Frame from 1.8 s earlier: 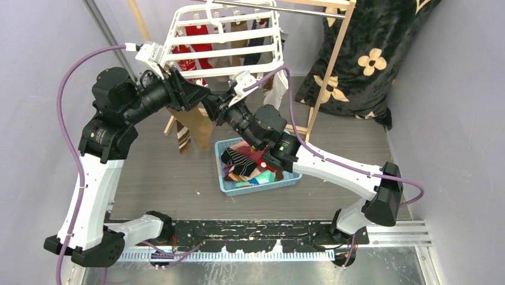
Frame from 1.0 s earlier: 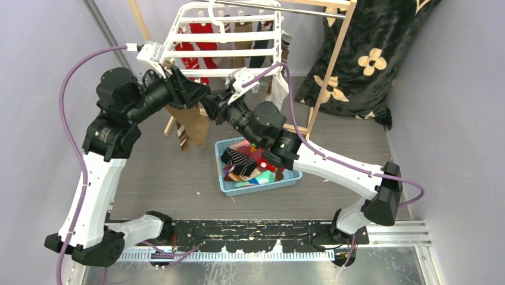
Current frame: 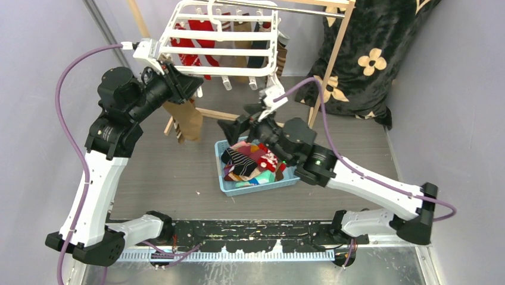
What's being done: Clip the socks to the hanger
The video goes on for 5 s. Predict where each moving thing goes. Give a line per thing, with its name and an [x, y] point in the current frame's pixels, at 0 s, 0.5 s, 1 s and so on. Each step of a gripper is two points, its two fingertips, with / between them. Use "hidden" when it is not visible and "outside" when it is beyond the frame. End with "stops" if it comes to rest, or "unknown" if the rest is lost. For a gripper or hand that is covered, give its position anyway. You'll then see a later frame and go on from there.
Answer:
red and white striped Santa sock: [268, 159] [268, 159] [268, 159] [267, 151] [267, 150] [257, 151] [244, 154] [250, 154] [264, 157] [279, 167] [278, 173]
robot's left gripper: [196, 78]/[201, 78] [197, 81]/[201, 81] [198, 82]/[202, 82] [198, 82]/[202, 82] [198, 83]/[202, 83] [198, 85]/[202, 85] stops
robot's right gripper: [220, 119]/[244, 105] [263, 138]/[283, 135] [268, 146]/[282, 145] [265, 160]/[278, 161] [264, 164]/[267, 165] [258, 149]/[258, 149] [238, 154]/[238, 154] [254, 153]/[254, 153] [260, 155]/[260, 155] [283, 158]/[283, 158] [251, 169]/[252, 168]

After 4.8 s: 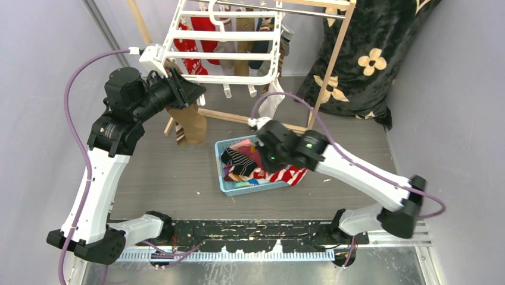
red and white striped Santa sock: [279, 175] [275, 171] [270, 166] [270, 166] [270, 169] [264, 166] [257, 163] [253, 161] [246, 156] [226, 144] [216, 135]
robot's right gripper: [264, 167]/[264, 167] [237, 163]/[250, 153] [247, 175]/[255, 164] [253, 167]/[259, 162] [250, 161]/[261, 151] [247, 175]/[252, 166] [250, 172]/[252, 167] [248, 159]/[248, 159] [240, 134]/[240, 134] [220, 127]/[220, 127] [215, 109]/[215, 109]

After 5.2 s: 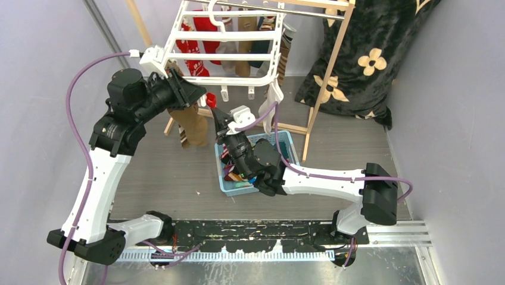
red and white striped Santa sock: [219, 130] [216, 130] [212, 128] [210, 128] [208, 126] [205, 124] [205, 118] [205, 111] [205, 108] [213, 110] [221, 112]
robot's left gripper: [200, 89]/[204, 89] [198, 88]/[202, 88] [195, 88]/[199, 87] [193, 87]/[197, 86] [192, 87]/[197, 86] [192, 87]/[196, 86] [192, 87]/[196, 85] [184, 92]/[195, 89] [181, 95]/[197, 92] [185, 99]/[202, 100] [186, 102]/[203, 103]
robot's right gripper: [213, 108]/[213, 108] [210, 111]/[210, 111] [208, 110]/[208, 110] [205, 110]/[205, 110] [202, 107]/[202, 107] [197, 105]/[197, 105] [200, 100]/[200, 100] [192, 112]/[207, 105] [227, 97]/[244, 90] [219, 101]/[233, 94] [228, 88]/[239, 84]

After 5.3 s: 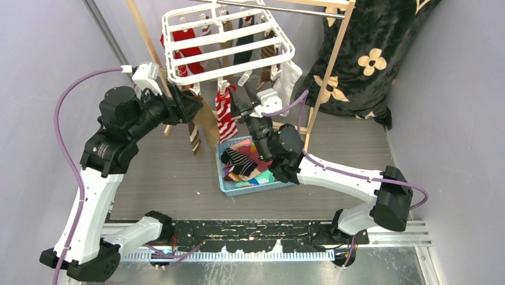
red and white striped Santa sock: [226, 113] [236, 109] [237, 101] [237, 101] [238, 105] [237, 107] [226, 113] [215, 116] [210, 116] [208, 115] [196, 117]
robot's left gripper: [184, 102]/[201, 102] [177, 99]/[195, 97] [174, 98]/[193, 96] [173, 97]/[192, 96] [173, 98]/[192, 96] [168, 111]/[191, 114] [171, 123]/[191, 132] [204, 94]/[218, 98] [207, 86]/[218, 90] [213, 92]/[222, 96] [212, 90]/[220, 93]
robot's right gripper: [230, 87]/[244, 82] [255, 84]/[270, 77] [248, 91]/[262, 84] [257, 81]/[271, 76] [257, 72]/[262, 70] [248, 81]/[253, 78] [218, 101]/[222, 98] [210, 105]/[214, 101] [209, 104]/[213, 101] [207, 103]/[211, 100] [204, 106]/[209, 103]

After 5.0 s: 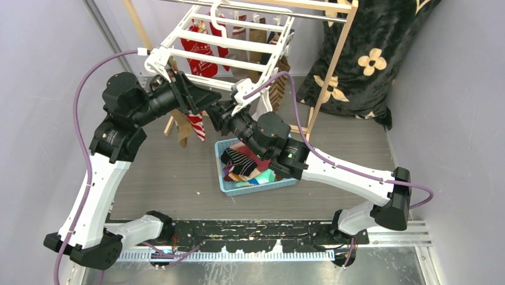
robot's left gripper: [212, 90]/[220, 93] [211, 90]/[214, 91] [207, 88]/[210, 89] [206, 89]/[209, 89] [206, 90]/[209, 91] stops
robot's right gripper: [204, 106]/[209, 103] [203, 107]/[208, 104] [214, 123]/[239, 109] [239, 158]/[257, 148] [243, 168]/[258, 161] [252, 178]/[265, 172] [246, 185]/[259, 176] [246, 184]/[253, 178] [242, 182]/[249, 173] [243, 183]/[248, 177] [243, 173]/[243, 172]

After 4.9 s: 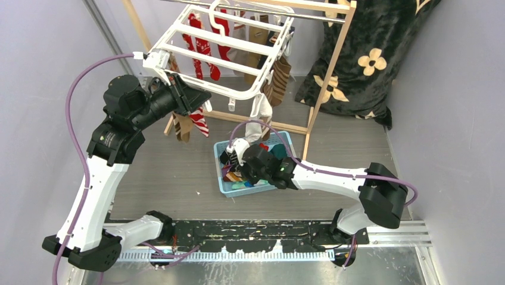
beige sock: hidden hidden [254, 160] [252, 176] [248, 177] [240, 178] hidden hidden hidden hidden [251, 135]
black sock with white stripes: [236, 161] [244, 160] hidden [246, 163] stops
robot's right gripper: [243, 174]/[244, 173] [249, 160]/[250, 159] [256, 158]/[256, 158] [256, 164]/[265, 160] [255, 178]/[260, 169] [250, 189]/[251, 181] [247, 185]/[248, 179] [244, 180]/[244, 178] [243, 178]/[243, 177] [247, 153]/[247, 153] [265, 133]/[265, 132]

